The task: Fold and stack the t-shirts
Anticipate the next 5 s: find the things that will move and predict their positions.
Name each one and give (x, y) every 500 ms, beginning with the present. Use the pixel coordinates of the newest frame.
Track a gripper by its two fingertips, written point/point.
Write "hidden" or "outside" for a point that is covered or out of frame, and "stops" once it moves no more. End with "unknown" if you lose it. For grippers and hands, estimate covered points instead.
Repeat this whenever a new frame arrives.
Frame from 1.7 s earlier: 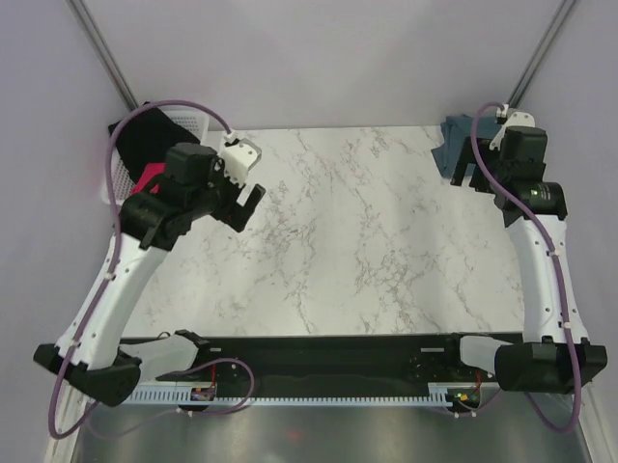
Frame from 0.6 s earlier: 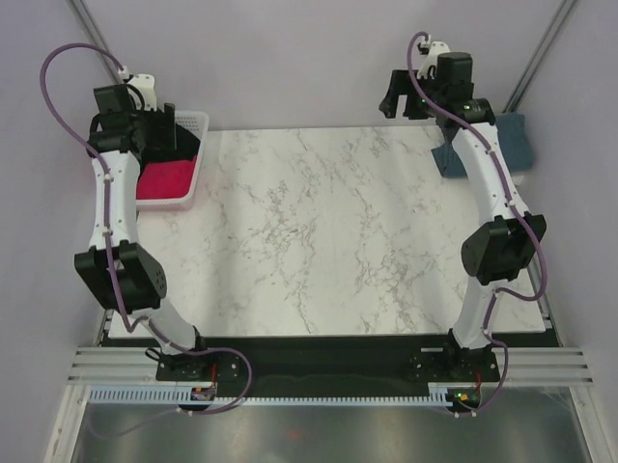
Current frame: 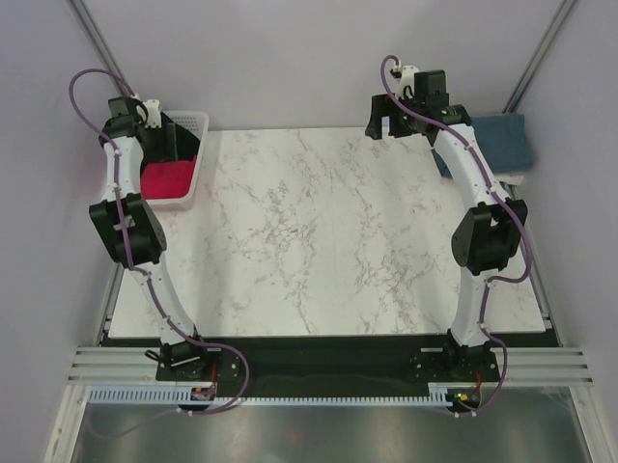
red t-shirt: (166, 178) (167, 177) (194, 119) (283, 152) (328, 223) (328, 223) (328, 223) (328, 223) (328, 223) (335, 201) (387, 194)
robot's left gripper: (153, 160)/(178, 159) (173, 181)/(173, 181) (176, 103)/(176, 103) (179, 76)/(214, 87) (218, 186)/(243, 190) (221, 187)/(246, 192) (221, 187)/(246, 192) (221, 187)/(246, 191) (220, 187)/(246, 191) (220, 187)/(245, 192) (222, 192)/(247, 196)
robot's right gripper: (367, 133)/(393, 128) (371, 144)/(397, 140) (377, 142)/(404, 136) (384, 127)/(413, 120) (356, 203)/(375, 191) (346, 233)/(359, 220) (344, 231)/(354, 219) (337, 230)/(347, 216) (344, 224)/(344, 224) (329, 164)/(329, 164) (427, 137)/(459, 133)

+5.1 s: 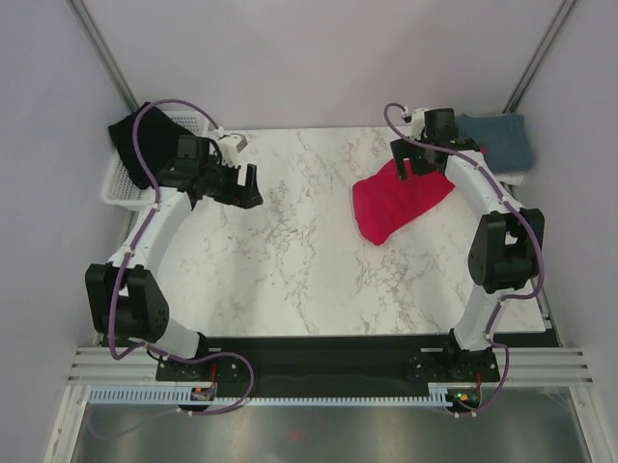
red t-shirt: (407, 195) (407, 195) (407, 195) (381, 196) (347, 215) (338, 221) (340, 220) (355, 214) (351, 225) (324, 244) (322, 246)
robot's left gripper: (237, 193)/(261, 200) (304, 199)/(321, 206) (353, 208)/(367, 217) (346, 213)/(346, 213) (294, 213)/(305, 222) (303, 226)/(313, 236) (313, 249)/(321, 257) (315, 246)/(315, 246) (296, 186)/(296, 186) (275, 170)/(293, 184) (257, 172)/(276, 183)
robot's right gripper: (399, 173)/(426, 165) (387, 200)/(411, 190) (405, 204)/(432, 193) (410, 205)/(436, 191) (411, 228)/(431, 211) (396, 212)/(410, 202) (398, 199)/(398, 199) (402, 196)/(402, 196) (411, 141)/(411, 141) (380, 178)/(385, 174) (342, 258)/(346, 246)

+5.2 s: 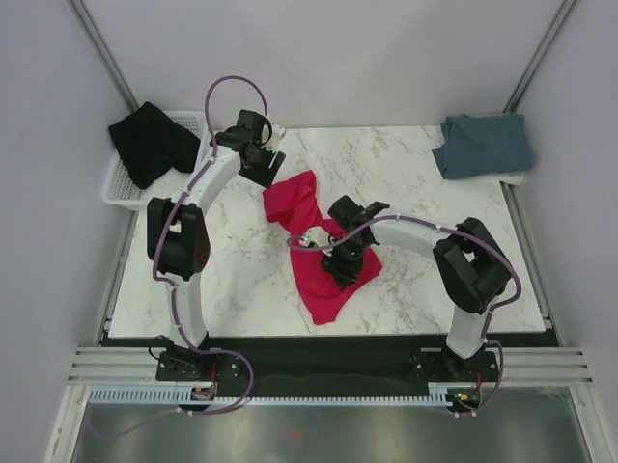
red t-shirt: (322, 246) (323, 246) (327, 218) (331, 198) (331, 198) (331, 198) (331, 198) (331, 198) (337, 193) (342, 188) (342, 188)
robot's left gripper: (252, 177)/(271, 186) (254, 177)/(273, 186) (254, 177)/(274, 186) (255, 179)/(275, 189) (263, 179)/(282, 188) (264, 179)/(283, 189) (269, 181)/(288, 191) (270, 181)/(288, 191) (270, 181)/(288, 191) (272, 188)/(290, 198) (278, 200)/(296, 211)
robot's right gripper: (340, 288)/(342, 277) (343, 284)/(343, 284) (376, 155)/(379, 152) (370, 202)/(377, 196) (368, 232)/(374, 226) (370, 231)/(376, 225) (371, 226)/(376, 221) (370, 214)/(370, 214) (361, 134)/(365, 130) (373, 162)/(379, 159) (377, 169)/(383, 168)

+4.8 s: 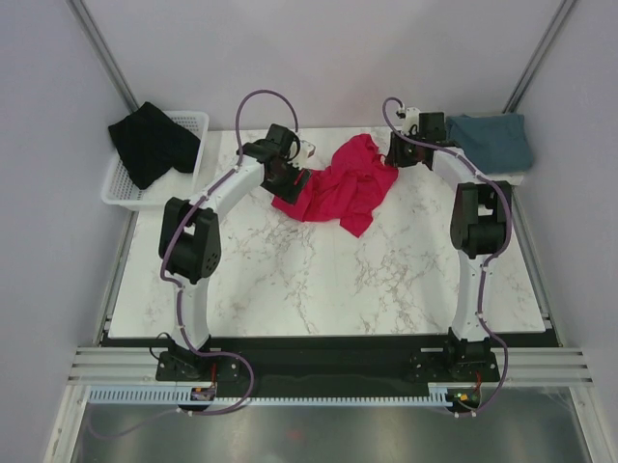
red t-shirt: (342, 188) (342, 188) (342, 188) (342, 188) (342, 188) (342, 187) (343, 188) (344, 188) (342, 179) (337, 162) (340, 213)
robot's left gripper: (277, 192)/(295, 203) (278, 202)/(296, 214) (280, 206)/(297, 218) (283, 205)/(300, 218) (276, 200)/(294, 213) (279, 172)/(295, 184) (299, 168)/(315, 181) (300, 186)/(307, 193) (301, 167)/(301, 167) (257, 135)/(257, 135) (243, 193)/(243, 193)
robot's right gripper: (385, 162)/(391, 161) (370, 160)/(376, 159) (367, 163)/(373, 163) (368, 162)/(370, 161) (369, 161)/(369, 161) (373, 153)/(373, 153) (374, 154)/(374, 154) (375, 152)/(375, 152) (379, 142)/(379, 142) (402, 124)/(402, 124) (412, 170)/(412, 170)

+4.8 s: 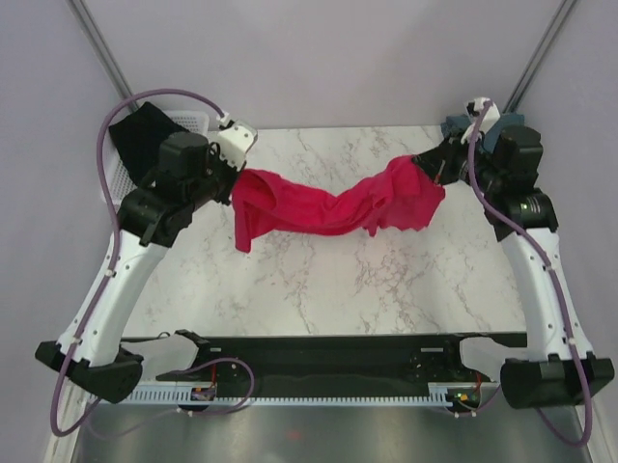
red t-shirt: (339, 203) (342, 237) (343, 252) stops
robot's left gripper: (236, 174)/(236, 174) (247, 230)/(247, 230) (239, 198)/(253, 203) (239, 198)/(253, 203) (239, 199)/(253, 204) (238, 201)/(252, 206) (238, 202)/(252, 207) (238, 202)/(252, 208) (239, 200)/(253, 205) (266, 207)/(277, 216) (269, 226)/(278, 237)
robot's right gripper: (414, 157)/(414, 157) (397, 205)/(397, 205) (399, 198)/(404, 200) (409, 217)/(414, 219) (406, 233)/(410, 235) (401, 230)/(405, 232) (399, 225)/(399, 226) (399, 222)/(401, 223) (402, 217)/(402, 217) (400, 193)/(400, 193) (398, 190)/(398, 190)

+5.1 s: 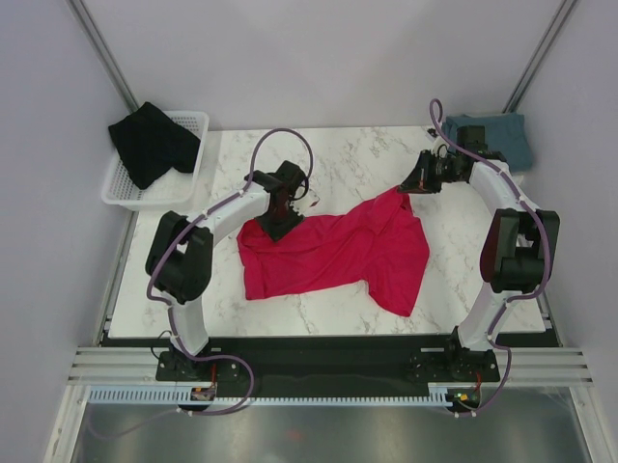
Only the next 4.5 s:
robot's left gripper: (266, 231)/(276, 242) (267, 236)/(276, 247) (280, 225)/(280, 225) (253, 165)/(258, 168) (250, 175)/(260, 183) (243, 177)/(253, 186) (254, 190)/(262, 196) stops

